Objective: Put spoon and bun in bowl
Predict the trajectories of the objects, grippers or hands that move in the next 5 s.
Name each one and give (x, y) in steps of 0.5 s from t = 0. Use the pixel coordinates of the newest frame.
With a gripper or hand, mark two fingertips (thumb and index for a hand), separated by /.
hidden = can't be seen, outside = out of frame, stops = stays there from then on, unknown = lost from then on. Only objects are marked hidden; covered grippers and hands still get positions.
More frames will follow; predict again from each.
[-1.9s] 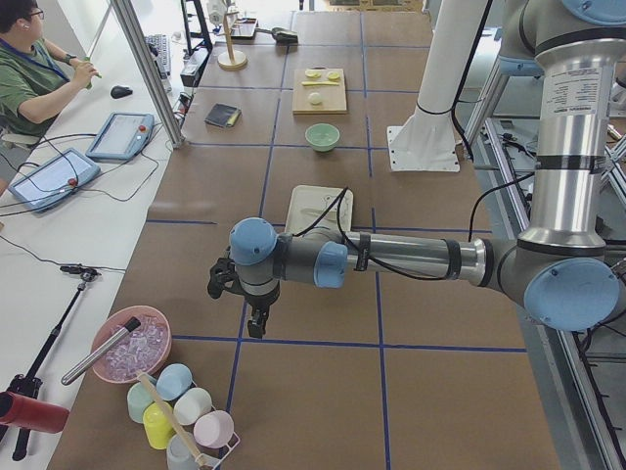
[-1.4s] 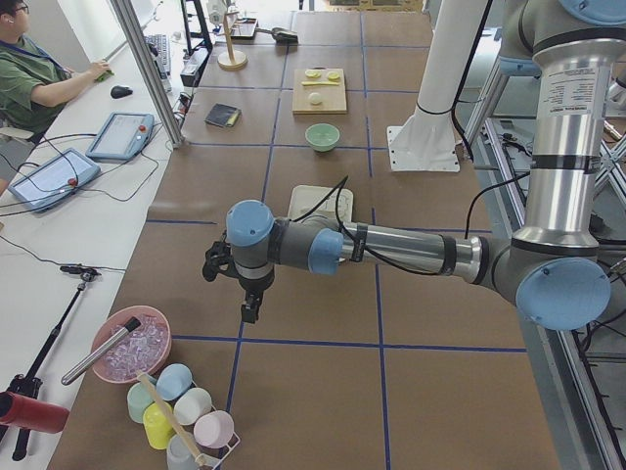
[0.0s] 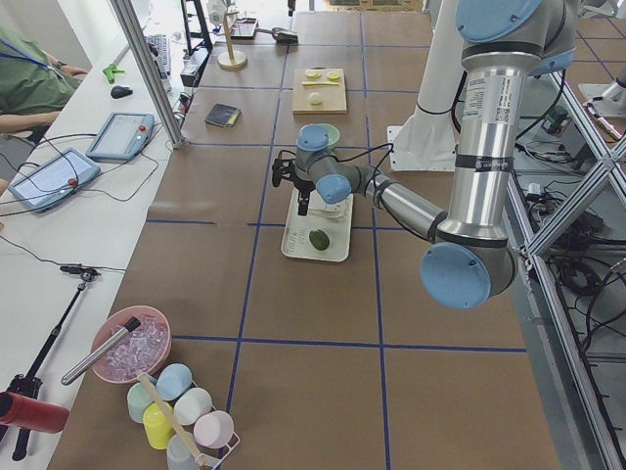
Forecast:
white spoon: (319, 210) (319, 210) (319, 210) (319, 210) (319, 210) (319, 210) (319, 210) (318, 191) (317, 174) (316, 171) (315, 168)
left gripper: (301, 215)/(303, 212) (308, 220)/(310, 218) (311, 222)/(313, 219) (312, 220)/(314, 217) (314, 218)/(316, 215) (315, 215)/(317, 212) (317, 213)/(318, 210) (314, 195)/(316, 192) (312, 178)/(314, 175) (311, 176)/(313, 173) (311, 173)/(312, 170)
right gripper: (290, 16)/(291, 15) (291, 23)/(293, 22) (293, 27)/(295, 26) (294, 30)/(296, 29) (295, 31)/(297, 30) (296, 33)/(298, 32) (298, 37)/(300, 36) (304, 62)/(306, 61) (309, 86)/(311, 85) (312, 91)/(314, 88) (314, 95)/(316, 92)
person's right hand: (57, 114)/(63, 115) (57, 112)/(63, 113) (57, 112)/(63, 113) (57, 112)/(63, 113) (31, 77)/(37, 80) (14, 54)/(20, 59) outside outside outside outside outside
person's left hand: (80, 74)/(88, 70) (79, 74)/(87, 70) (78, 73)/(86, 70) (78, 73)/(86, 70) (68, 75)/(70, 79) (61, 75)/(60, 85) outside outside outside outside outside

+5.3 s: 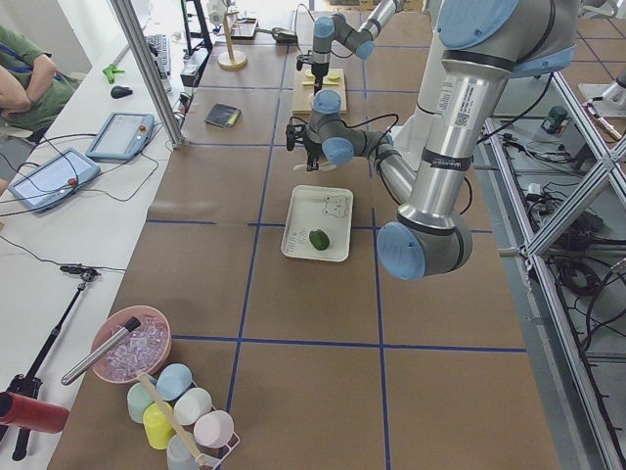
white spoon: (315, 166) (315, 153) (314, 139) (314, 134) (315, 136) (316, 139) hidden hidden hidden hidden (316, 139)
left gripper: (310, 171)/(312, 168) (310, 157)/(312, 154) (311, 142)/(313, 139) (310, 136)/(312, 133) (308, 137)/(311, 134) (307, 139)/(309, 136) (290, 152)/(293, 150) (270, 169)/(273, 166) (251, 186)/(254, 182) (235, 201)/(238, 198) (228, 229)/(231, 225)
right gripper: (316, 98)/(318, 95) (312, 94)/(314, 91) (307, 89)/(309, 87) (305, 87)/(307, 85) (304, 85)/(306, 84) (303, 84)/(305, 82) (309, 94)/(311, 92) (315, 106)/(318, 104) (319, 115)/(322, 113) (318, 118)/(321, 116) (313, 112)/(316, 110)

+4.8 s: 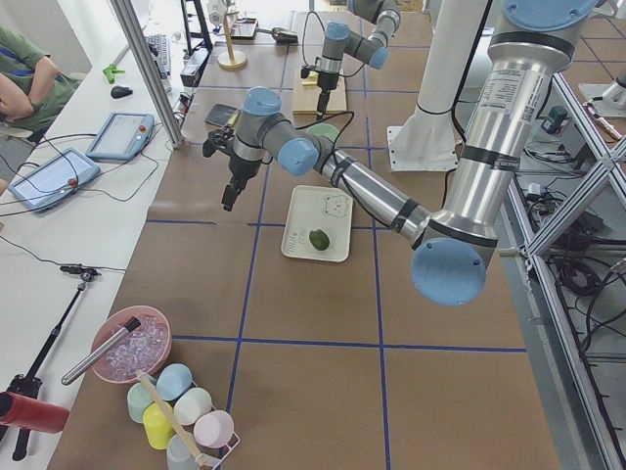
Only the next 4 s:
green-handled reacher stick: (132, 47) (132, 47) (132, 47) (132, 47) (132, 47) (132, 47) (126, 45) (113, 40) (101, 35)
left gripper: (226, 211)/(229, 207) (231, 253)/(235, 249) (236, 296)/(240, 292) (240, 328)/(245, 324) (241, 330)/(246, 326) (243, 332)/(248, 328) (246, 336)/(251, 332) (251, 342)/(256, 338) (256, 347)/(261, 343)
right gripper: (318, 119)/(321, 117) (307, 103)/(310, 101) (296, 87)/(299, 85) (288, 69)/(291, 67) (292, 48)/(294, 47) (295, 27)/(297, 26) (297, 16)/(299, 15) (299, 14)/(301, 13) (300, 11)/(302, 10)
person's right hand: outside outside outside outside outside (107, 68)/(116, 72) (101, 65)/(110, 70) (89, 62)/(98, 66) (78, 58)/(86, 63)

